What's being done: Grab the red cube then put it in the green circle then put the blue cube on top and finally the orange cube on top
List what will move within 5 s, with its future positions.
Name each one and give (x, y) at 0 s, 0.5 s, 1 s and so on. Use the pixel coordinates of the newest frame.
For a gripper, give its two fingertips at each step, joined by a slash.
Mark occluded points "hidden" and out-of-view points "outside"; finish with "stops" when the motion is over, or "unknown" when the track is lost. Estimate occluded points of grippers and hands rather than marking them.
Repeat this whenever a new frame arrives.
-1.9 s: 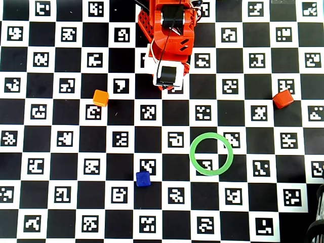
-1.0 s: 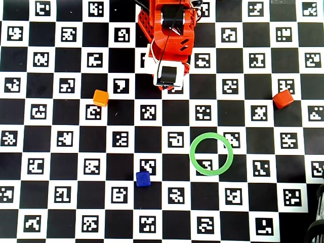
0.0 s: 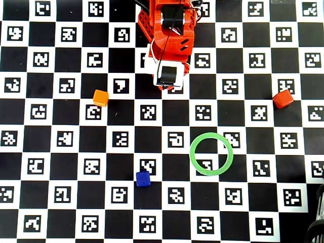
red robot gripper: (163, 89)/(166, 89) (166, 83)/(169, 84) (174, 76)/(177, 78) (189, 67)/(193, 70) (236, 63)/(244, 75) (272, 66)/(281, 87) (289, 81)/(294, 106) (287, 92)/(288, 119) (279, 95)/(278, 124) (281, 96)/(284, 126) (280, 94)/(288, 123)

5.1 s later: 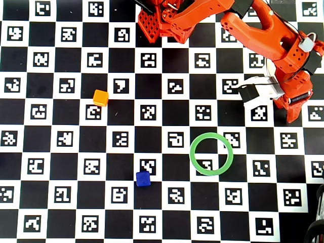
red cube: (283, 99) (283, 99) (282, 100) (281, 101) (279, 102) (227, 129) (215, 146) (221, 153) (217, 154) (213, 153) (213, 153)
red robot gripper: (280, 94)/(289, 123) (282, 93)/(293, 120) (280, 93)/(290, 119) (278, 94)/(286, 115) (276, 95)/(282, 111) (228, 122)/(230, 139) (217, 139)/(217, 157) (222, 146)/(223, 165) (217, 147)/(218, 164) (214, 146)/(215, 164) (214, 146)/(217, 173)

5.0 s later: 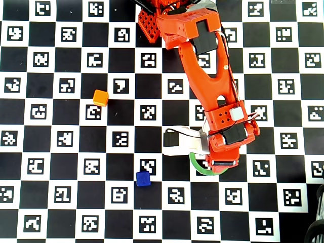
red robot gripper: (214, 146)/(217, 173) (216, 145)/(219, 178) (182, 156)/(185, 188) (152, 170)/(149, 201) (148, 173)/(146, 205) (145, 173)/(144, 206) (145, 172)/(144, 196) (146, 169)/(144, 186) (176, 153)/(175, 171) (214, 140)/(214, 158) (216, 141)/(216, 159)

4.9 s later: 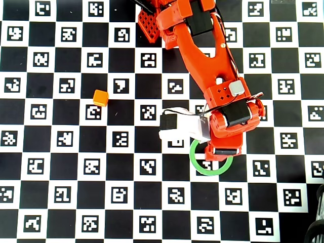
red robot gripper: (216, 141)/(216, 159) (214, 143)/(214, 161) (212, 145)/(212, 163) (212, 145)/(213, 163) (214, 145)/(214, 163) (197, 139)/(198, 161) (175, 133)/(178, 160) (138, 115)/(138, 147) (112, 98)/(112, 129) (102, 91)/(101, 121) (102, 91)/(98, 122)

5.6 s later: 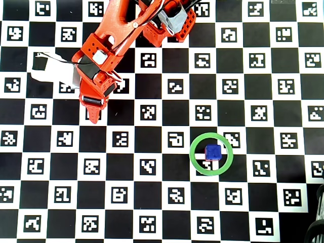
red robot gripper: (101, 91)/(94, 123) (101, 91)/(95, 115) (113, 100)/(109, 117) (141, 124)/(141, 141) (187, 140)/(189, 158) (210, 140)/(210, 158) (214, 142)/(213, 160) (215, 146)/(214, 164) (217, 146)/(216, 164) stops

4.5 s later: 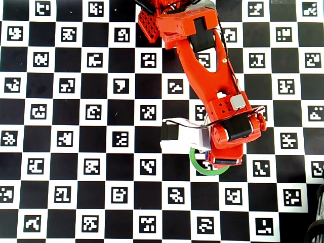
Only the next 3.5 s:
red robot gripper: (218, 145)/(217, 164) (218, 145)/(217, 163) (218, 143)/(218, 167) (218, 141)/(218, 171) (213, 135)/(216, 167) (189, 115)/(198, 135) (164, 104)/(169, 105) (161, 99)/(166, 100)

